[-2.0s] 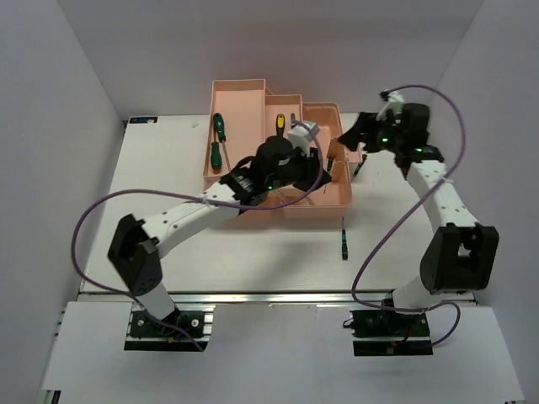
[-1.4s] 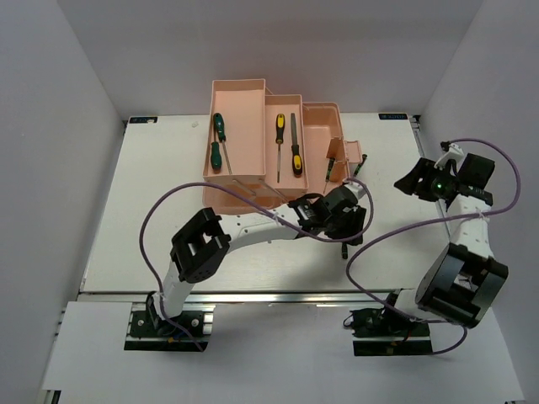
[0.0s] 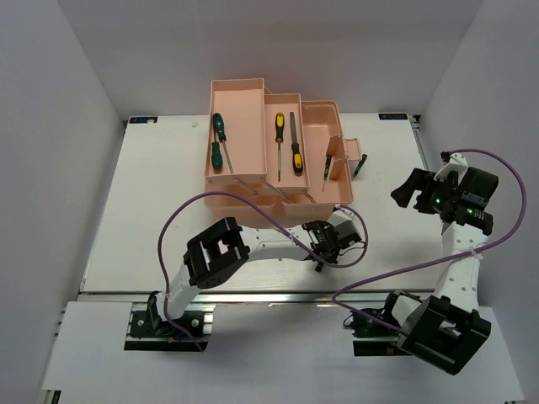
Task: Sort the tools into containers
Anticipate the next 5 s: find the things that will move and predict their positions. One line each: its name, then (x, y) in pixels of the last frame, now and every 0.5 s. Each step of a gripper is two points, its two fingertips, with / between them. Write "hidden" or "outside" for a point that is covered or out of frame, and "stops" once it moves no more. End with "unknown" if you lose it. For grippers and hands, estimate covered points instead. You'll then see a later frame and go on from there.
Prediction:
small black-green precision screwdriver 2: (327, 257) (328, 244) (330, 191) (327, 169) (329, 188) stops
small black-green precision screwdriver 3: (359, 167) (359, 167) (359, 167) (359, 167) (359, 167) (359, 167) (359, 167) (375, 174) (369, 158) (331, 157) (309, 187)
robot's left gripper: (325, 253)/(328, 255) (331, 245)/(333, 247) (335, 166)/(337, 166) (323, 157)/(334, 157) (302, 154)/(322, 155) (238, 170)/(263, 167) (225, 176)/(251, 170) (202, 179)/(230, 170) (175, 222)/(200, 207) (178, 235)/(200, 220) (182, 233)/(196, 223)
robot's right gripper: (393, 193)/(417, 197) (382, 204)/(405, 200) (391, 204)/(392, 204) (381, 201)/(393, 203) (366, 170)/(379, 177) (361, 161)/(374, 168) (358, 161)/(367, 165) (382, 176)/(385, 178) (378, 141)/(381, 141) (318, 146)/(323, 145) (308, 162)/(317, 144)

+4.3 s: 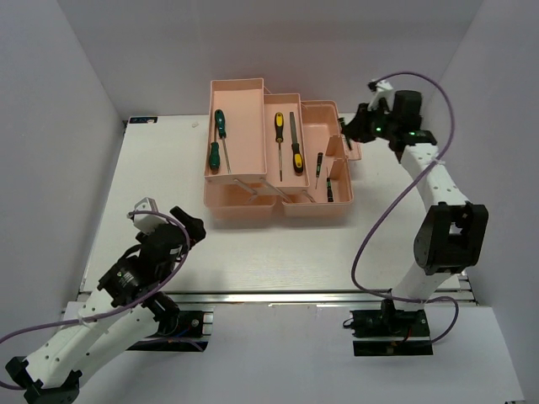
pink plastic toolbox: (277, 154) (277, 154) (277, 154) (277, 154) (277, 154) (280, 155) (283, 158) (285, 160) (292, 158) (295, 158) (305, 158)
small black-green precision screwdriver 2: (329, 188) (329, 188) (329, 188) (329, 188) (330, 188) (333, 189) (338, 194) hidden hidden (343, 206) (343, 206)
small black-green precision screwdriver 3: (346, 136) (312, 183) hidden hidden hidden hidden hidden hidden hidden hidden hidden
robot's left gripper: (177, 235)/(199, 220) (178, 235)/(200, 221) (187, 231)/(187, 231) (180, 237)/(186, 233) (177, 243)/(183, 238) (197, 251)/(204, 247) (215, 243)/(221, 238) (220, 215)/(224, 211) (231, 177)/(234, 173) (233, 169)/(236, 166) (251, 141)/(253, 138)
robot's right gripper: (343, 131)/(346, 130) (312, 151)/(330, 146) (276, 194)/(274, 189) (239, 220)/(236, 203) (228, 217)/(226, 204) (230, 207)/(230, 207) (245, 208)/(245, 208) (253, 210)/(253, 210) (252, 220)/(260, 194) (289, 162)/(299, 152) (387, 161)/(387, 161)

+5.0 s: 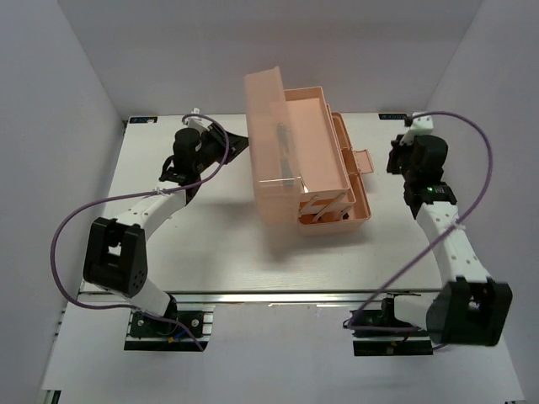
pink plastic toolbox: (305, 157) (311, 162) (314, 165) (314, 165) (314, 165) (313, 165) (309, 165) (299, 164) stops
robot's left gripper: (249, 142)/(251, 140) (288, 139)/(290, 136) (284, 145)/(287, 141) (237, 154)/(244, 147) (236, 171)/(244, 163) (251, 178)/(259, 169) (256, 173)/(265, 166) (261, 166)/(269, 158) (263, 158)/(271, 151) stops
robot's right gripper: (390, 153)/(390, 153) (355, 193)/(355, 193) (353, 187)/(353, 187) (367, 191)/(367, 191) (356, 165)/(356, 165) (351, 159)/(351, 159) (338, 176)/(338, 176) (330, 173)/(330, 173) stops

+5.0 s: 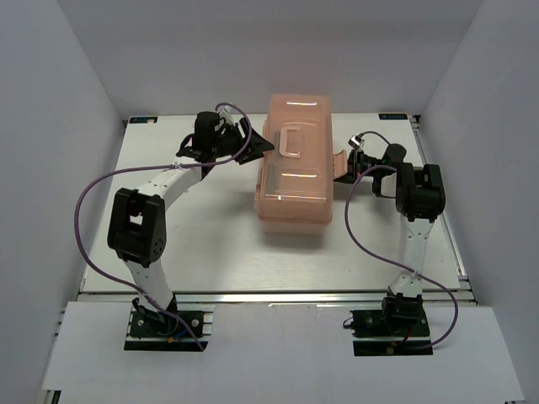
robot's left gripper: (265, 154)/(274, 147) (265, 153)/(274, 145) (265, 152)/(275, 145) (264, 151)/(274, 144) (262, 149)/(271, 141) (263, 149)/(272, 142) (263, 149)/(273, 142) (264, 148)/(273, 141) (264, 148)/(273, 141) (264, 144)/(274, 138) (264, 142)/(275, 136)
robot's right gripper: (328, 177)/(328, 177) (326, 160)/(326, 160) (326, 171)/(326, 171) (326, 171)/(326, 171) (325, 174)/(325, 174) (325, 168)/(325, 168) (326, 173)/(326, 173) (335, 170)/(335, 170) (331, 169)/(331, 169) (326, 169)/(326, 169) (347, 153)/(369, 148)

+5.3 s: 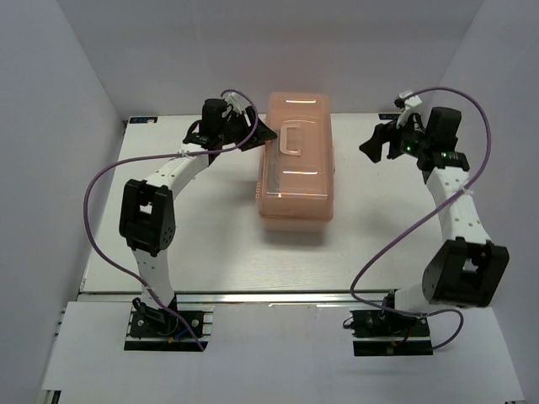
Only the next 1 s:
pink plastic toolbox: (296, 162) (331, 167) (351, 173)
robot's left gripper: (266, 143)/(277, 137) (308, 157)/(317, 154) (280, 161)/(295, 155)
robot's right gripper: (360, 147)/(380, 137) (354, 157)/(375, 146) (360, 154)/(382, 146)

